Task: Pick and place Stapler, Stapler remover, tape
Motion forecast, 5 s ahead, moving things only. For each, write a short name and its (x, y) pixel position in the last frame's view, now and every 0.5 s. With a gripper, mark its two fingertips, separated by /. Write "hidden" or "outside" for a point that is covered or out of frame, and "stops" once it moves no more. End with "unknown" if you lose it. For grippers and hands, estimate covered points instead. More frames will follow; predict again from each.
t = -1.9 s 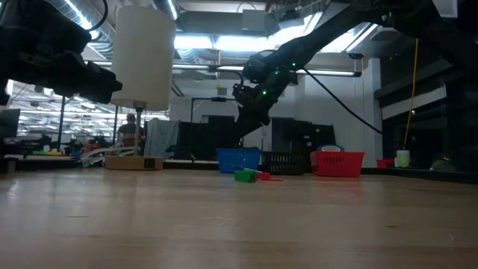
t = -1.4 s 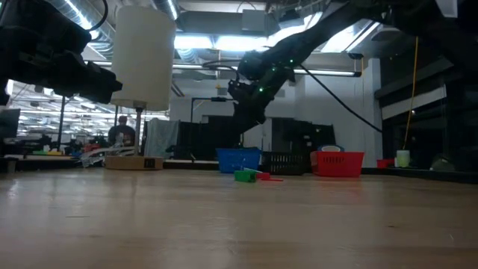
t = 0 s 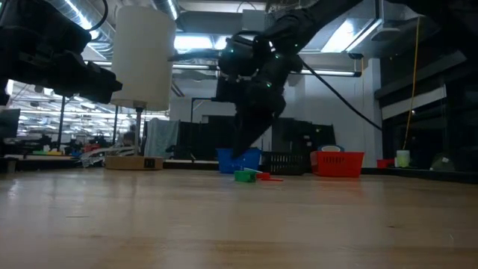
red staple remover: (263, 176) (263, 176) (270, 176) (259, 147) (247, 118) hidden hidden hidden hidden hidden hidden
green tape dispenser: (245, 176) (246, 176) (326, 177) (339, 178) (352, 178) stops
right gripper: (232, 157)/(236, 157) (244, 173)/(249, 172) (253, 178)/(256, 176) (242, 146)/(245, 145) (231, 113)/(234, 113) (228, 117)/(234, 118) (227, 131)/(237, 133) (230, 132)/(240, 134) (237, 126)/(243, 128) (277, 134)/(282, 135) (319, 149)/(324, 149)

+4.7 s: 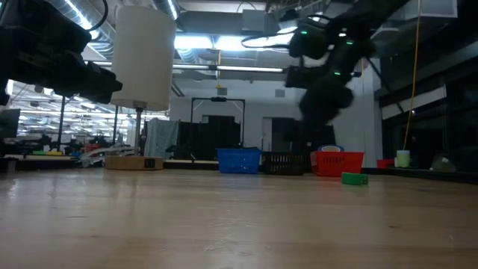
green tape dispenser: (355, 179) (355, 179) (355, 179) (353, 178) (335, 171) (290, 137) (252, 94) (243, 111) hidden hidden hidden
left gripper: (122, 87)/(119, 85) (122, 87)/(119, 85) (122, 87)/(119, 85) (122, 87)/(119, 85) (122, 87)/(119, 85) (122, 87)/(119, 85) (122, 87)/(119, 85) (122, 87)/(119, 85) (122, 87)/(119, 85) (125, 89)/(123, 87) (131, 93)/(128, 91)
right gripper: (302, 142)/(308, 142) (330, 153)/(335, 153) (340, 167)/(347, 168) (351, 184)/(356, 180) (342, 178)/(345, 175) (296, 142)/(299, 141) (254, 99)/(257, 96) (242, 115)/(245, 114) (234, 117)/(238, 117) (227, 108)/(235, 114) (241, 72)/(246, 81)

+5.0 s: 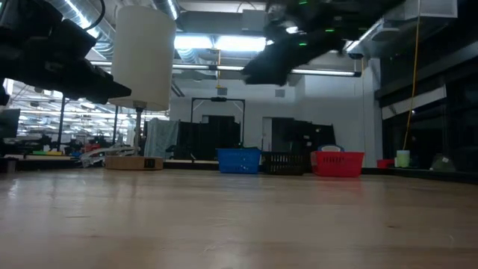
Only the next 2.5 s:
right gripper: (241, 72)/(246, 81) (311, 71)/(321, 60) (343, 57)/(351, 47) (349, 55)/(352, 49) (349, 55)/(354, 55) (363, 78)/(368, 77)

